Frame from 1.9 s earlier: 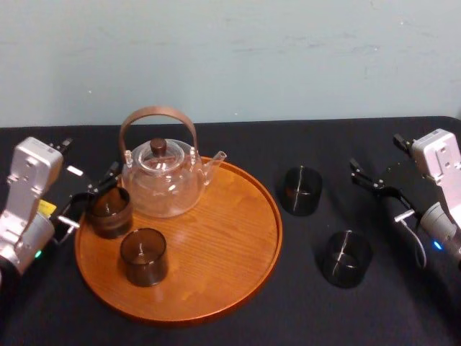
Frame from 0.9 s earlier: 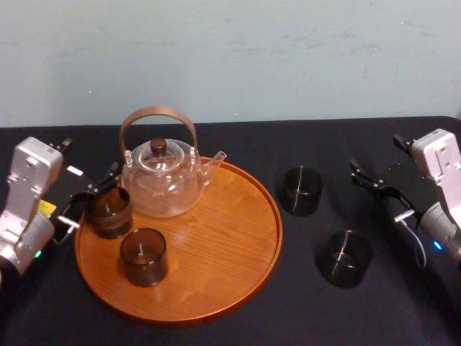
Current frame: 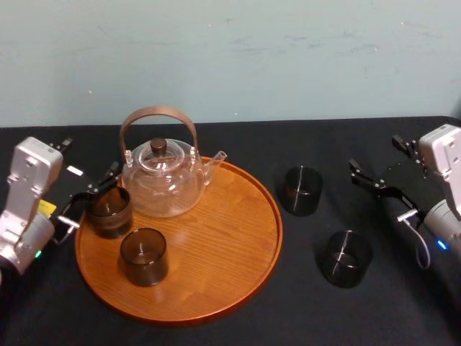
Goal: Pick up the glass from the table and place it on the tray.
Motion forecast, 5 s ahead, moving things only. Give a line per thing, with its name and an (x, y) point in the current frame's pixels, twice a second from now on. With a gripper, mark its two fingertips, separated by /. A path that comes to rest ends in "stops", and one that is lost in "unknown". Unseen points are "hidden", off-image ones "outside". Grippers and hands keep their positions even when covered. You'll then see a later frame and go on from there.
robot's right gripper: (354, 159)/(394, 139) (367, 174)/(407, 154) (386, 208)/(424, 182) (391, 249)/(422, 215) (383, 277)/(409, 240) (366, 280)/(391, 244) (361, 274)/(387, 241) (348, 271)/(372, 239) (340, 264)/(364, 232) (326, 258)/(350, 226) (327, 258)/(351, 226)

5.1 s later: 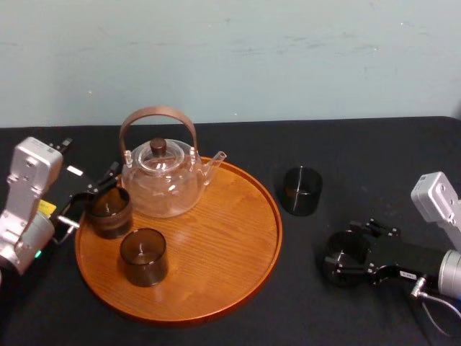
dark tinted glass: (346, 259) (347, 258) (348, 248) (335, 226) (299, 218) (256, 221) (241, 230) (233, 241) (225, 251) (220, 257) (220, 257)
robot's right gripper: (327, 258)/(351, 226) (328, 256)/(349, 227) (328, 250)/(350, 222) (323, 226)/(344, 195) (282, 211)/(301, 177) (235, 223)/(251, 186) (211, 240)/(226, 201) (205, 253)/(219, 215) (204, 258)/(219, 221) (204, 259)/(220, 219) (206, 259)/(221, 218)

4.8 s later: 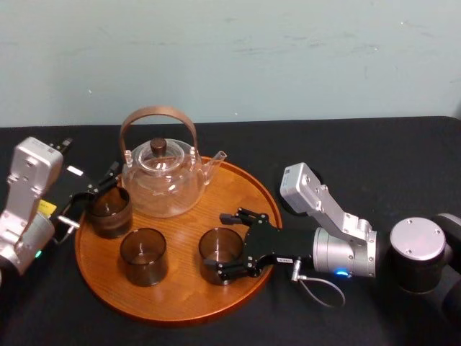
robot's right gripper: (204, 259)/(220, 219) (218, 259)/(233, 218) (255, 264)/(267, 220) (298, 233)/(317, 194) (326, 201)/(354, 174) (327, 194)/(357, 171) (316, 198)/(345, 176) (304, 195)/(333, 174) (291, 192)/(320, 172) (283, 191)/(311, 171) (283, 191)/(311, 171)

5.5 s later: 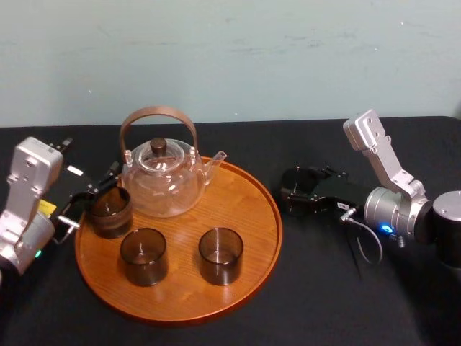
dark tinted glass: (298, 191) (298, 180) (290, 158) (264, 159) (248, 180) (239, 196) (240, 201) (243, 205) stops
robot's right gripper: (284, 189)/(310, 171) (284, 181)/(310, 162) (277, 154)/(303, 132) (249, 159)/(273, 132) (230, 184)/(251, 156) (225, 204)/(244, 174) (228, 204)/(247, 177) (230, 208)/(249, 181) (230, 209)/(250, 183) (230, 211)/(251, 181) (233, 211)/(254, 182)

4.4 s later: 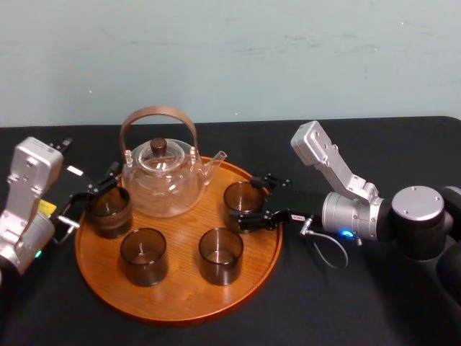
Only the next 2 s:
robot's right gripper: (230, 211)/(251, 181) (230, 211)/(252, 181) (253, 214)/(275, 185) (286, 205)/(308, 175) (322, 166)/(355, 142)

